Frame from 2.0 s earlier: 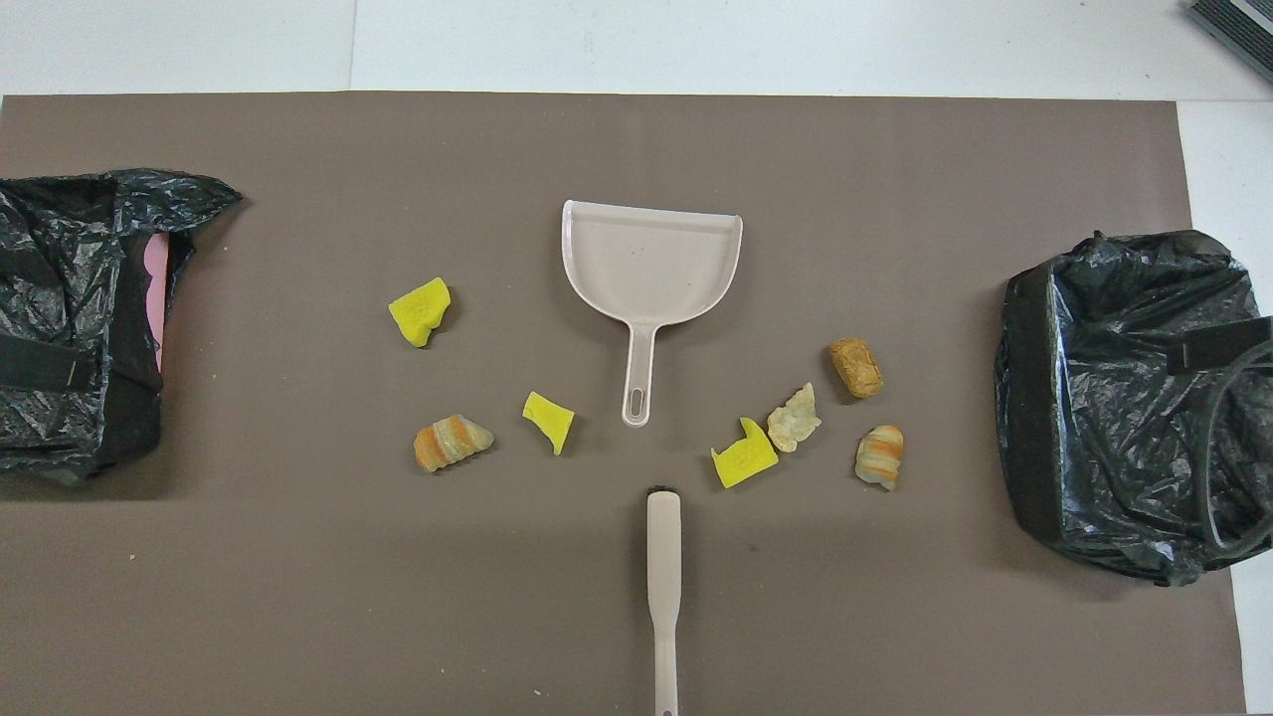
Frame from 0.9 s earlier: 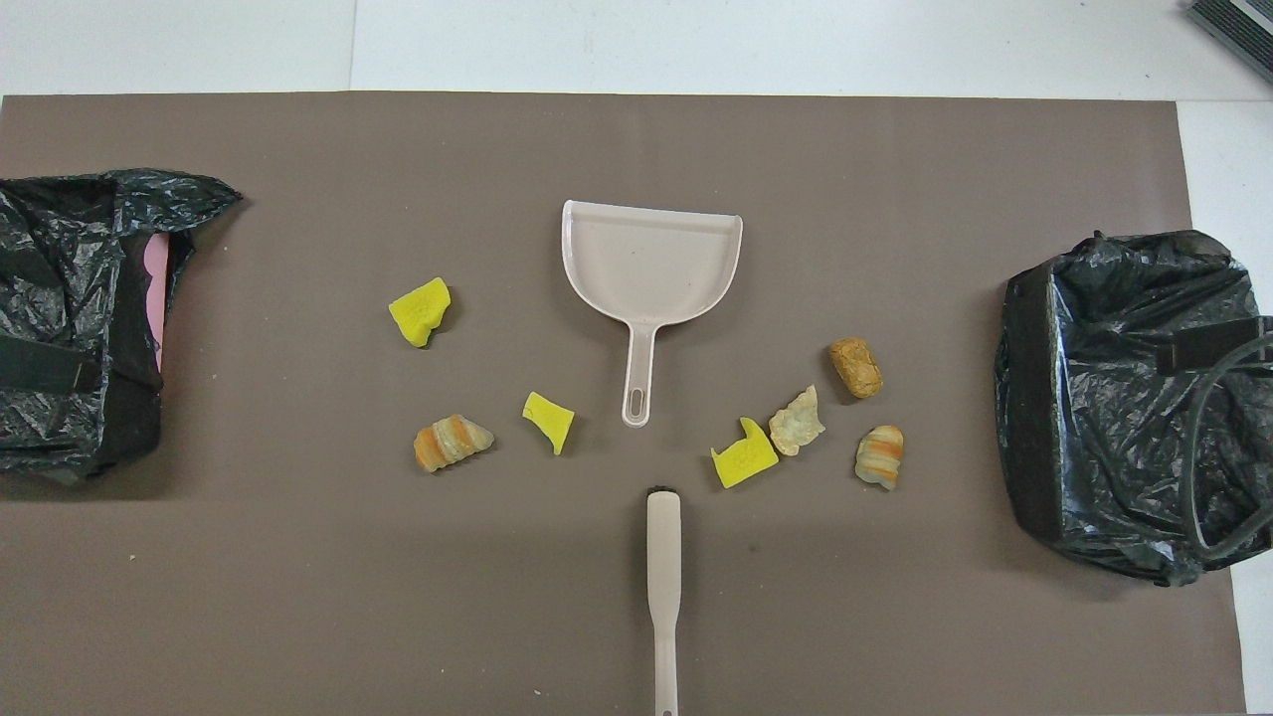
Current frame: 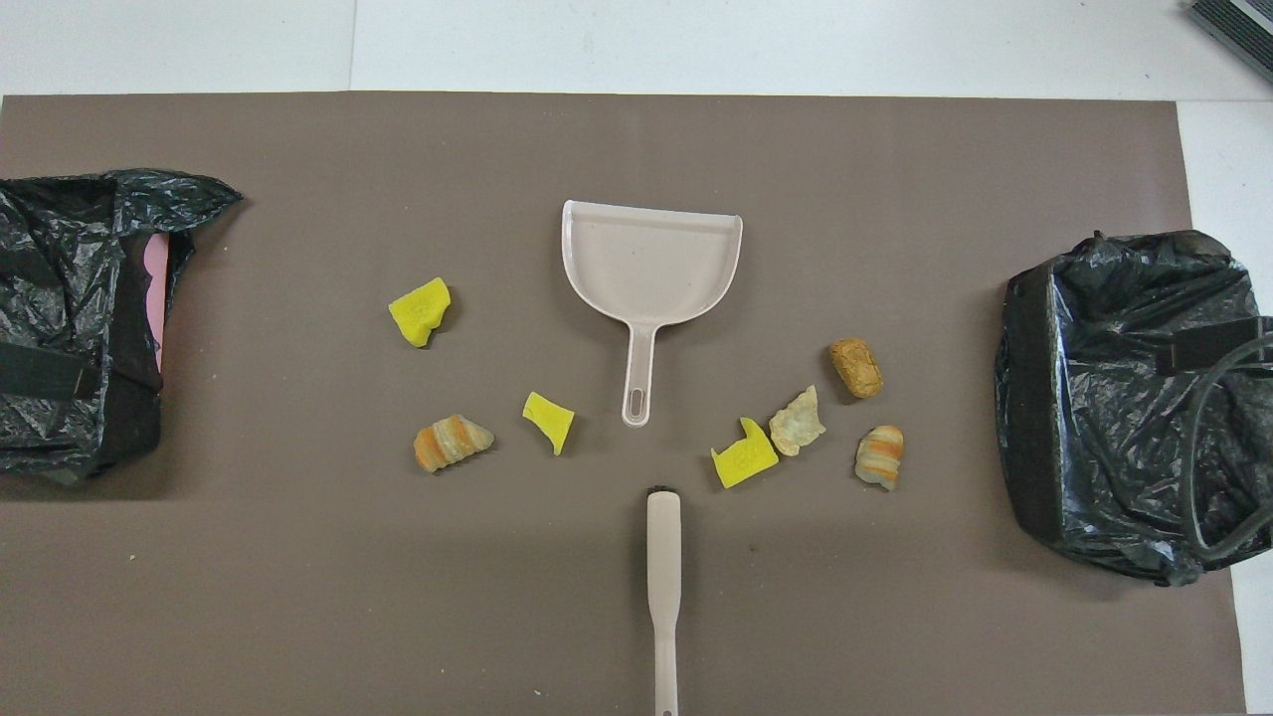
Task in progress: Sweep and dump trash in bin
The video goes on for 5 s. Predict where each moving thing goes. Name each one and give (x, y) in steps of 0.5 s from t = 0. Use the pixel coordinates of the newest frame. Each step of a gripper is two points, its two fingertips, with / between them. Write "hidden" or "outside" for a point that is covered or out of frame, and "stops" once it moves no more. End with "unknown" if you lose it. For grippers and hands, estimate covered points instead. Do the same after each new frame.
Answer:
beige hand brush: (664, 595) (664, 595) (664, 595) (664, 595) (664, 595) (664, 595) (664, 595) (664, 595) (664, 595) (655, 582) (614, 539)
robot's left gripper: (93, 382)/outside (100, 385)/outside (131, 403)/(7, 378) (274, 456)/(157, 433) (511, 540)/(409, 522) (608, 602)/(516, 583) (698, 649)/(618, 631) (696, 676)/(621, 658) (697, 680)/(630, 666) (674, 669)/(653, 665) (630, 600)/(608, 600)
robot's right gripper: outside/(1166, 359) outside/(1167, 359) outside/(1168, 361) outside/(1165, 363) outside/(1160, 367) outside/(1158, 368) (1271, 376)/(1157, 369) (1251, 375)/(1138, 369) (1249, 376)/(1137, 370) stops

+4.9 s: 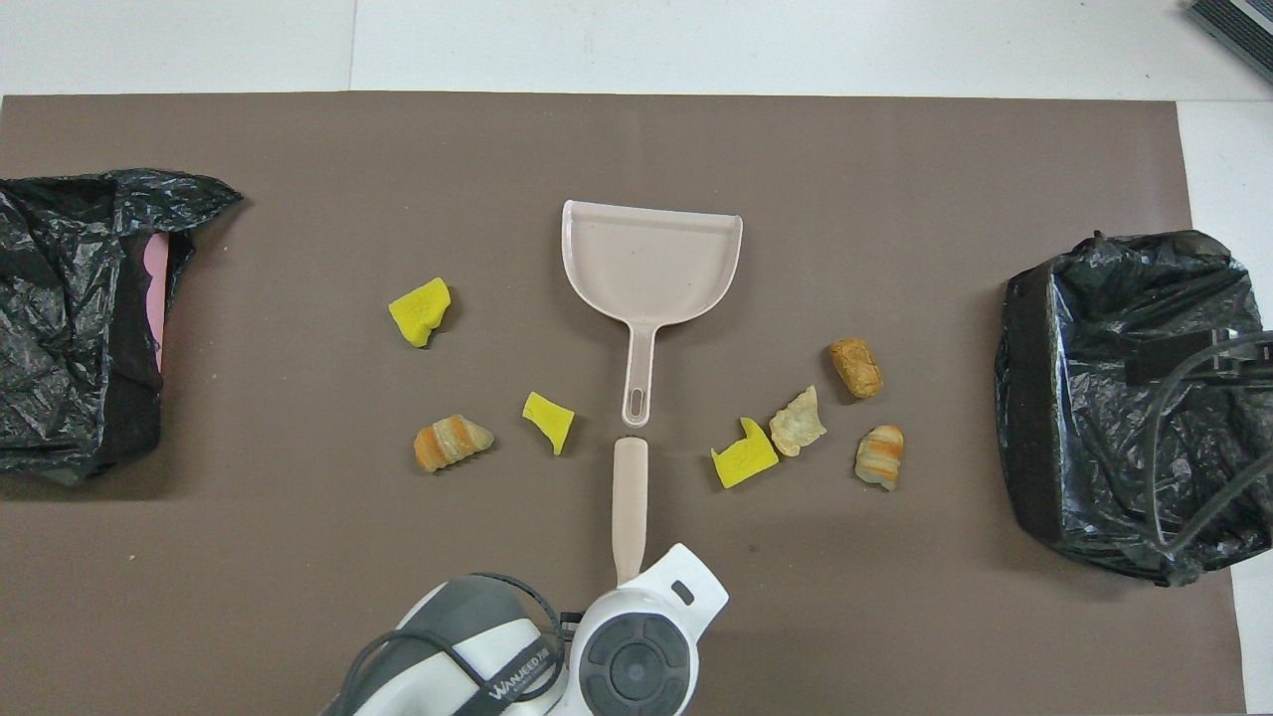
beige dustpan: (648, 284) (648, 284) (648, 284) (648, 284) (648, 284) (648, 284) (647, 285) (646, 290) (652, 304) (660, 321) (670, 342)
beige hand brush: (629, 549) (528, 477) (491, 468) (398, 441) (318, 417) (320, 415) (342, 427) (382, 474) (330, 505) (290, 532) (277, 555)
smaller yellow sponge piece: (549, 420) (481, 398) (440, 394) (366, 366) (302, 342) (303, 343) (322, 352) (360, 379) (326, 398) (290, 420) (253, 446)
striped croissant piece: (452, 442) (452, 442) hidden hidden (390, 447) (390, 447) (388, 449) (379, 461) (368, 492) (360, 513) (360, 513)
robot's left gripper: (639, 613)/(617, 612) (554, 530)/(533, 533) (480, 509)/(459, 513) (364, 479)/(341, 481) (334, 478)/(309, 480) (350, 472)/(326, 475) (397, 486)/(376, 489) (396, 552)/(374, 554) (342, 586)/(319, 588) (294, 580)/(270, 587) (273, 595)/(249, 604)
robot's right gripper: (1246, 375)/(1134, 370) (1152, 346)/(1041, 346) (1019, 326)/(918, 324) (830, 305)/(743, 298) (720, 332)/(642, 333) (692, 369)/(619, 375) (668, 377)/(639, 380) (676, 366)/(651, 371) (748, 361)/(725, 377) (774, 353)/(763, 378) (784, 350)/(780, 377)

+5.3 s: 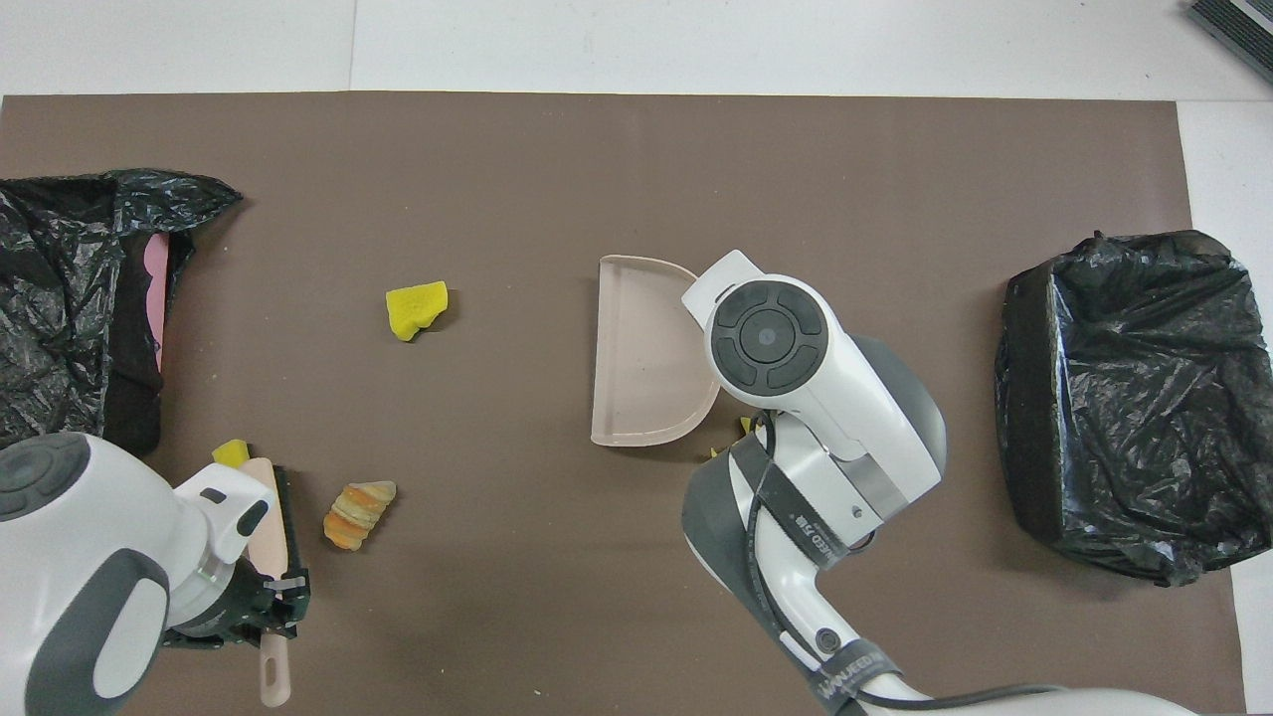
beige dustpan: (676, 354) (647, 375) (624, 401) (622, 406) (620, 408) (616, 410) (608, 411) stops
beige hand brush: (268, 569) (350, 551) (396, 510) (463, 465) (516, 464) (521, 458) (359, 444) (278, 453) (336, 496) (475, 503) (509, 479)
smaller yellow sponge piece: (231, 461) (262, 471) (282, 455) hidden (320, 432) (320, 432) hidden (320, 432) (371, 436) (534, 458) (593, 465)
striped croissant piece: (360, 513) (391, 498) (428, 458) (486, 407) (533, 386) (598, 377) (591, 377) stops
robot's left gripper: (300, 621)/(276, 630) (401, 590)/(380, 603) (463, 519)/(446, 533) (521, 505)/(503, 515) (588, 513)/(569, 520) (560, 515)/(539, 523) (351, 488)/(327, 498) (288, 530)/(264, 539) (367, 547)/(345, 553) (501, 557)/(480, 559) (556, 543)/(535, 545)
robot's right gripper: (783, 343)/(781, 370) (754, 364)/(752, 390) (730, 383)/(730, 409) (728, 390)/(728, 416) (724, 394)/(724, 419) (726, 403)/(724, 428) (712, 408)/(709, 433) stops

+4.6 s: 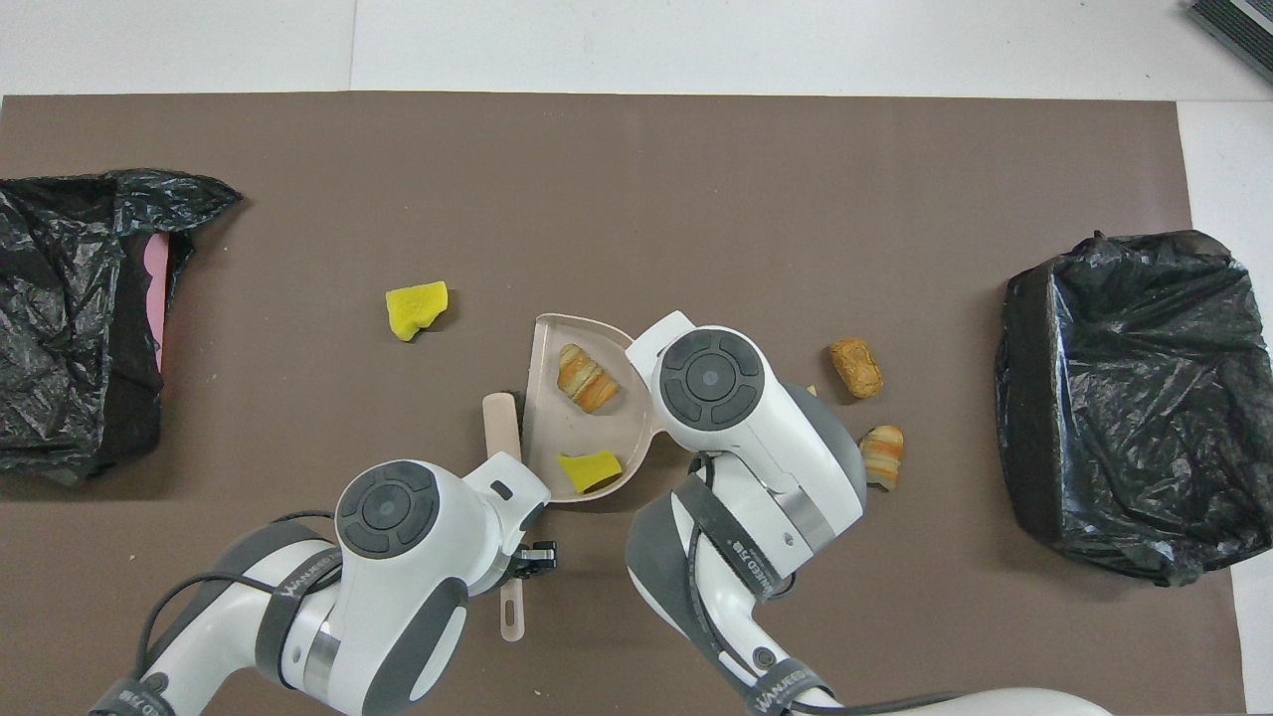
beige dustpan: (603, 412) (603, 412) (605, 414) (601, 410) (599, 408) (599, 408) (599, 408) (620, 396) (715, 355) (850, 332) (1167, 386)
beige hand brush: (507, 507) (509, 468) (363, 357) (311, 318) (357, 352) (465, 410) (496, 467) (490, 493) (515, 518) (555, 557) (572, 586)
larger yellow sponge piece: (416, 308) (416, 308) (416, 308) (416, 308) (425, 312) (529, 358) (556, 397) (582, 397) (674, 356) (803, 334) (1115, 384)
smaller yellow sponge piece: (589, 469) (595, 464) (595, 465) (589, 463) (585, 463) (585, 463) (586, 463) (602, 452) (694, 418) (825, 401) (1142, 450)
striped croissant piece: (587, 378) (587, 378) (589, 380) (587, 378) (585, 376) (585, 376) (604, 394) (629, 388) (730, 351) (866, 331) (1176, 378)
robot's left gripper: (527, 562)/(506, 563) (536, 529)/(515, 532) (376, 417)/(354, 418) (315, 378)/(293, 375) (358, 409)/(338, 403) (444, 466)/(426, 456) (464, 545)/(444, 535) (455, 555)/(433, 551) (527, 565)/(505, 567) (589, 649)/(568, 652) (591, 660)/(569, 662)
robot's right gripper: (712, 408)/(709, 433) (712, 408)/(709, 433) (715, 415)/(712, 440) (710, 420)/(705, 445) (707, 423)/(702, 447) (707, 423)/(702, 447) (708, 423)/(702, 448) (718, 417)/(712, 442) (838, 389)/(829, 416) (1088, 379)/(1078, 408) outside

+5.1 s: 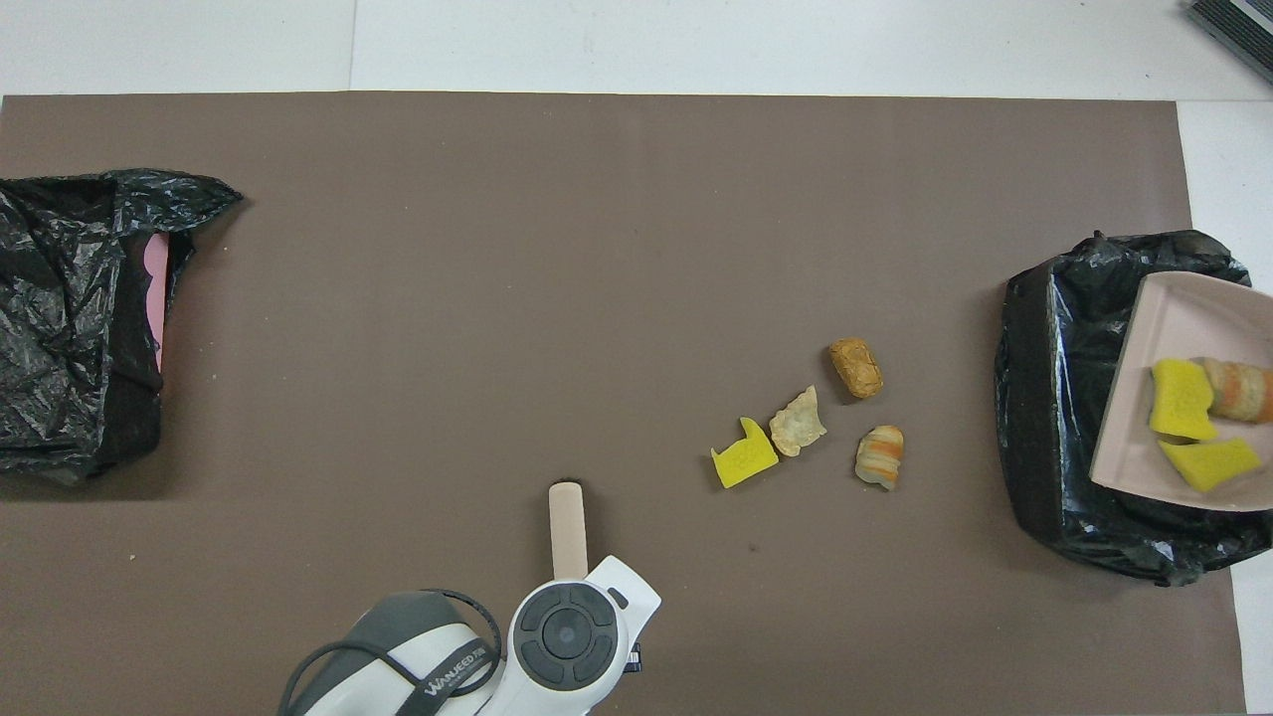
beige dustpan: (1233, 400) (1271, 437) (1271, 441) (1271, 438) hidden hidden (877, 336) (720, 297) (618, 295) (587, 298) (583, 302)
larger yellow sponge piece: (1181, 398) (1205, 436) (1132, 454) (1128, 455) (1130, 453) hidden hidden (1130, 453) stops
smaller yellow sponge piece: (1209, 463) (1236, 496) (1173, 501) (1177, 497) (1189, 497) hidden hidden (1189, 497) stops
striped croissant piece: (1241, 390) (1253, 415) (1148, 403) (1137, 399) (1132, 398) hidden (1132, 398) stops
robot's left gripper: (591, 660)/(570, 662) (593, 661)/(567, 664) (616, 612)/(543, 610) (542, 435)/(451, 433) (366, 354)/(257, 348) (237, 369)/(117, 361) (144, 390)/(21, 378) (100, 391)/outside (98, 396)/outside (83, 396)/outside (65, 400)/outside
robot's right gripper: outside outside outside outside outside outside (969, 458)/(938, 473) (754, 388)/(726, 391) (617, 399)/(591, 400) (597, 395)/(571, 396) (620, 380)/(565, 382)

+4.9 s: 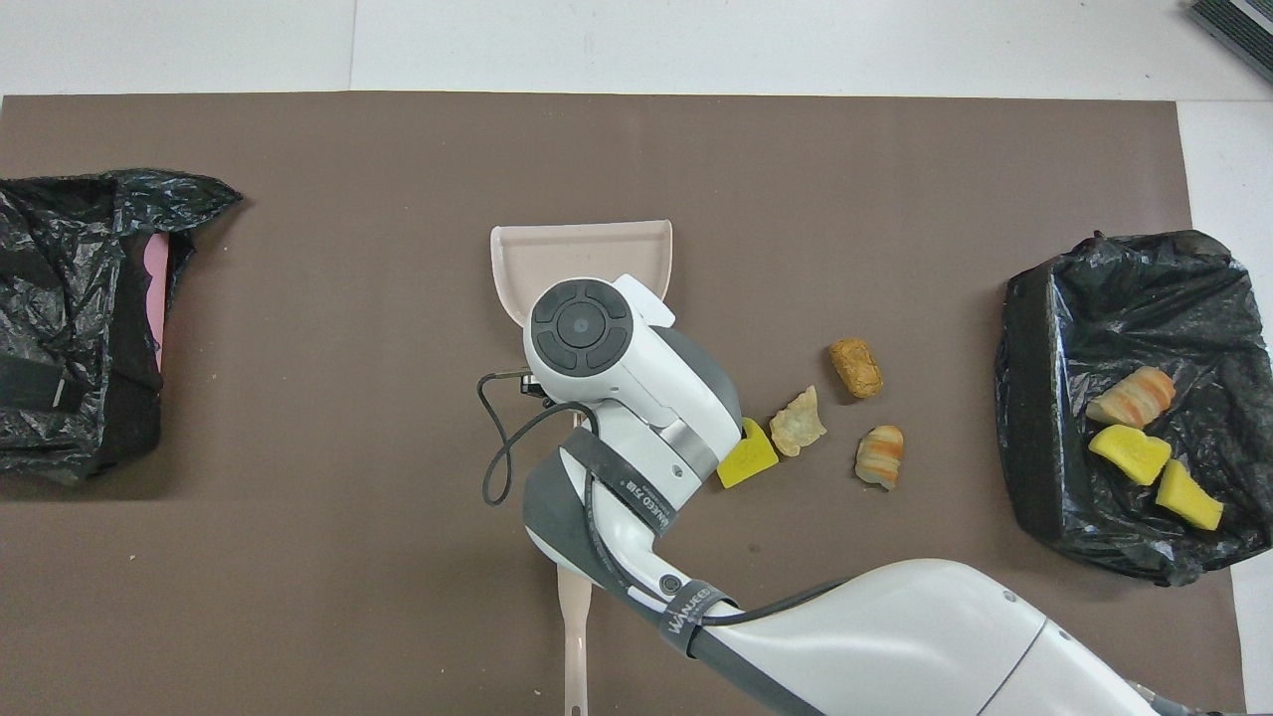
beige dustpan: (583, 302) (583, 302) (583, 302) (583, 302) (583, 302) (583, 302) (583, 302) (583, 302) (583, 302) (577, 301) (555, 300)
beige hand brush: (575, 593) (575, 593) (575, 593) (575, 593) (575, 593) (575, 593) (575, 593) (575, 593) (590, 590) (648, 579) (792, 527)
robot's left gripper: (77, 398)/outside (62, 401)/outside (144, 372)/(21, 353) (302, 314)/(195, 297) (476, 328)/(386, 314) (587, 366)/(511, 362) (613, 389)/(540, 389) (601, 390)/(555, 390) (590, 395)/(566, 394) (543, 400)/(518, 393) (475, 400)/(456, 381)
robot's right gripper: (609, 387)/(570, 388) (644, 362)/(568, 360) (634, 447)/(548, 448) (625, 623)/(540, 628) (628, 673)/(550, 682) (613, 671)/(559, 678) (598, 674)/(568, 677) (594, 674)/(573, 676) (609, 677)/(587, 678) (715, 667)/(691, 668) (882, 578)/(856, 578)

